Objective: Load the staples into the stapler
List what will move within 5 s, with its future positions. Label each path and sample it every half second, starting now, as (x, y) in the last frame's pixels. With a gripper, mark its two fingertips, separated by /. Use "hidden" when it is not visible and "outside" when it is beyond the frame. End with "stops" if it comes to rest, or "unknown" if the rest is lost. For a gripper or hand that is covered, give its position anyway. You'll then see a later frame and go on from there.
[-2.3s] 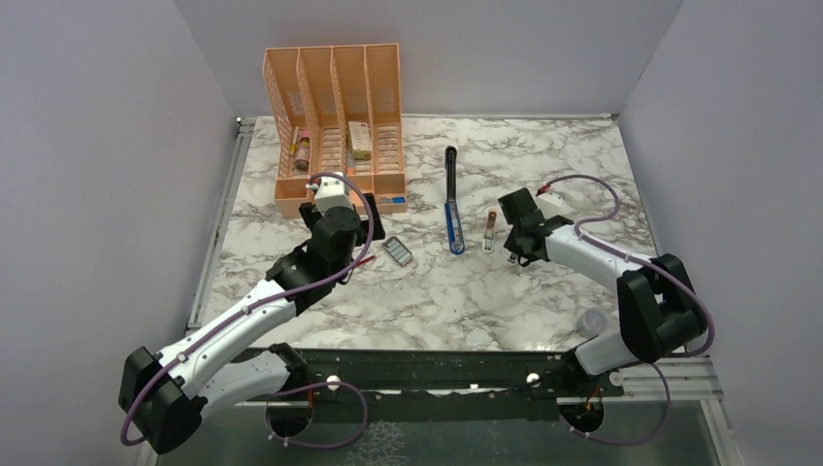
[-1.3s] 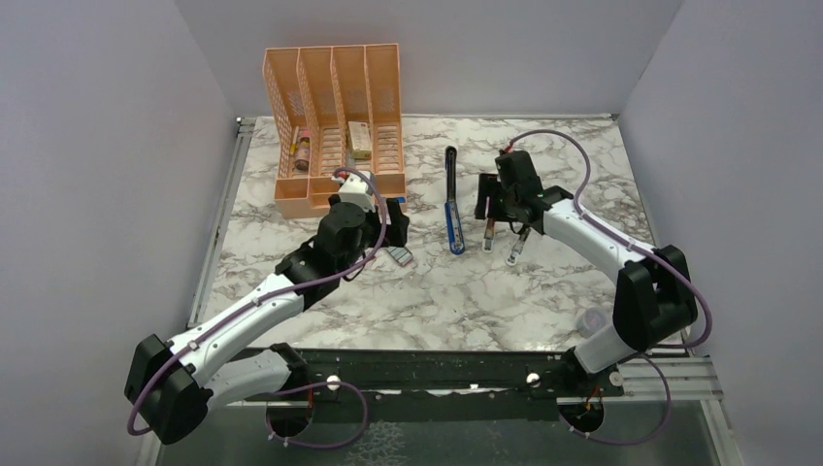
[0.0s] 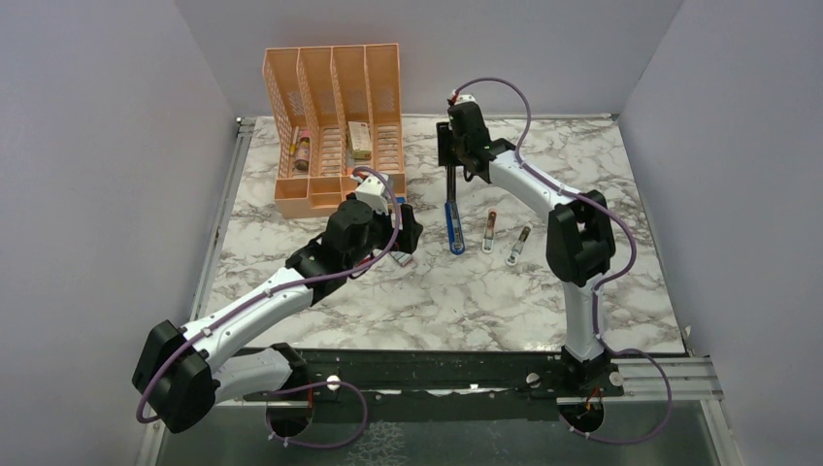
large blue and black stapler: (453, 202) (454, 202) (455, 205) (456, 210) (457, 214) (458, 223) (459, 230) (459, 234) (457, 232) (453, 228) (452, 223)
robot's left gripper: (386, 218)/(421, 226) (391, 225)/(425, 230) (413, 235)/(435, 234) (438, 247)/(447, 246) (453, 251)/(456, 250) (454, 250)/(456, 250) (453, 249)/(455, 249) (451, 245)/(453, 245) (450, 244)/(452, 243) (446, 245)/(449, 244) (430, 245)/(433, 245)
robot's right gripper: (441, 155)/(457, 154) (442, 148)/(453, 146) (444, 150)/(452, 148) (449, 158)/(457, 157) (449, 160)/(457, 160) (452, 172)/(460, 171) (453, 192)/(462, 191) (458, 214)/(467, 214) (458, 234)/(466, 233) (453, 241)/(460, 241) (448, 234)/(456, 234)

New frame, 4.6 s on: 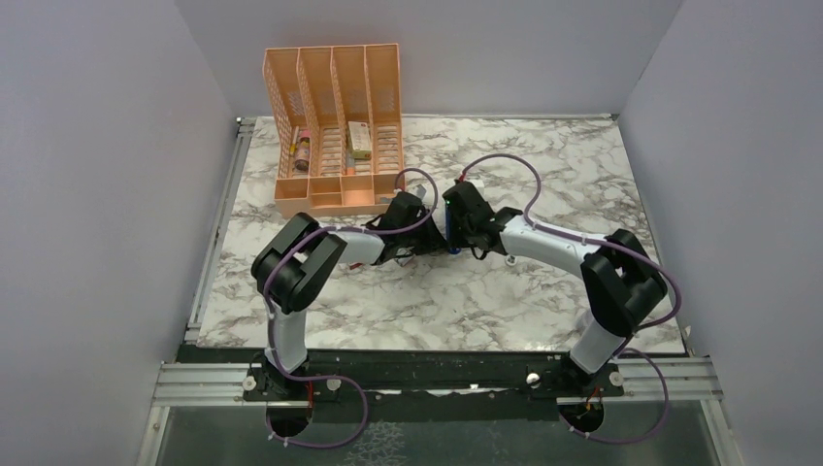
small pink stapler: hidden (489, 232) (489, 232) (489, 232) (489, 232) (488, 235) (489, 248) (488, 256) (486, 258) (484, 262) (483, 265)
robot's left gripper: (444, 245)/(446, 244) (425, 246)/(430, 244) (414, 230)/(429, 226) (401, 226)/(432, 223) (409, 231)/(437, 230) (433, 249)/(451, 248) (466, 265)/(474, 264) (475, 271)/(482, 271) stops
robot's right gripper: (451, 239)/(459, 239) (446, 233)/(459, 233) (452, 214)/(477, 215) (487, 204)/(512, 208) (487, 210)/(500, 212) (488, 211)/(495, 212) (489, 226)/(496, 227) (485, 235)/(492, 236) (481, 237)/(488, 237) (481, 248)/(488, 248) (481, 262)/(488, 262)

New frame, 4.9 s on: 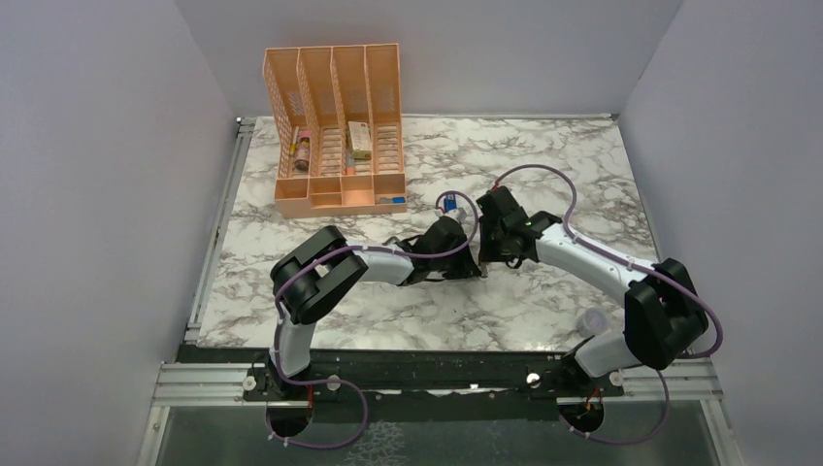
small pink stapler: (484, 265) (482, 265) (483, 264) (483, 264) (480, 263) hidden (468, 238) stops
robot's left gripper: (478, 273)/(479, 273) (477, 272)/(478, 272) (467, 270)/(469, 270) (458, 267)/(462, 266) (446, 265)/(456, 264) (445, 261)/(454, 259) (439, 258)/(453, 256) (425, 244)/(457, 241) (413, 236)/(446, 236) (417, 239)/(447, 240) (421, 247)/(451, 250)
robot's right gripper: (481, 258)/(488, 258) (482, 270)/(488, 270) (482, 270)/(489, 270) (475, 263)/(494, 264) (474, 270)/(487, 271) (464, 253)/(473, 253) (462, 241)/(480, 242) (508, 209)/(535, 216) (525, 224)/(551, 234) (519, 229)/(537, 236) (521, 228)/(531, 231)

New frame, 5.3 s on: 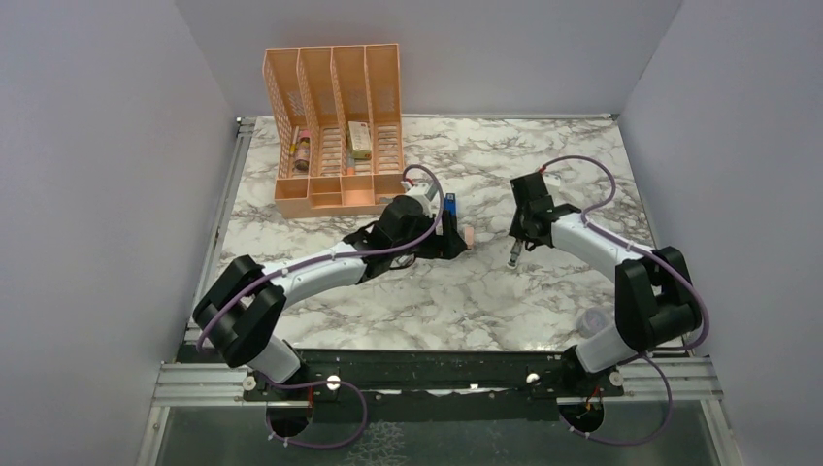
small white stapler: (516, 251) (517, 260) (517, 260) (516, 260) (516, 261) (515, 264) stops
robot's left gripper: (441, 244)/(466, 246) (492, 253)/(499, 254) (497, 267)/(504, 267) (504, 269)/(508, 269) (506, 270)/(507, 270) (507, 270)/(507, 270) (507, 270)/(507, 270) (506, 270)/(507, 270) (494, 267)/(495, 267) (491, 266)/(492, 266) (488, 266)/(489, 266)
robot's right gripper: (519, 231)/(527, 233) (517, 242)/(527, 244) (515, 240)/(530, 243) (517, 239)/(525, 241) (514, 240)/(522, 242) (515, 249)/(522, 251) (510, 263)/(517, 265) (507, 273)/(515, 275) (507, 273)/(514, 276) (506, 270)/(521, 275) (512, 269)/(521, 271)

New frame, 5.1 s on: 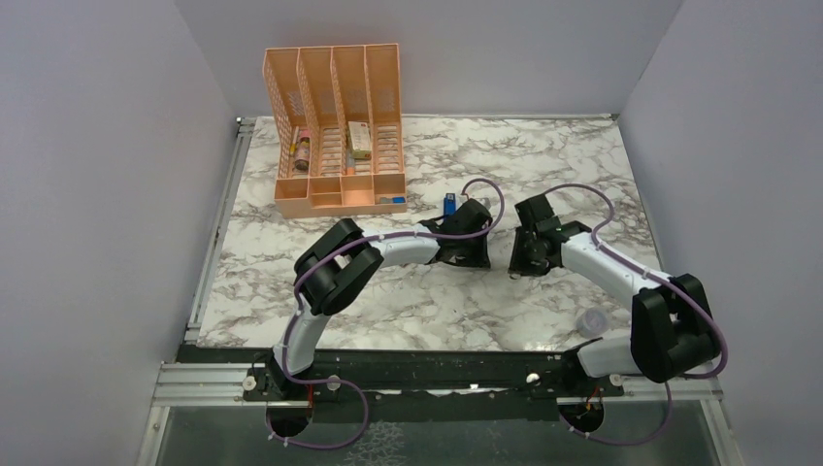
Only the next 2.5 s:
robot's left gripper: (487, 266)/(489, 266) (487, 266)/(488, 266) (487, 256)/(492, 256) (442, 211)/(478, 218) (332, 189)/(378, 195) (269, 195)/(316, 194)
robot's right gripper: (513, 270)/(521, 272) (511, 273)/(519, 275) (507, 263)/(529, 269) (515, 223)/(549, 231) (564, 197)/(606, 207) (579, 205)/(623, 216)

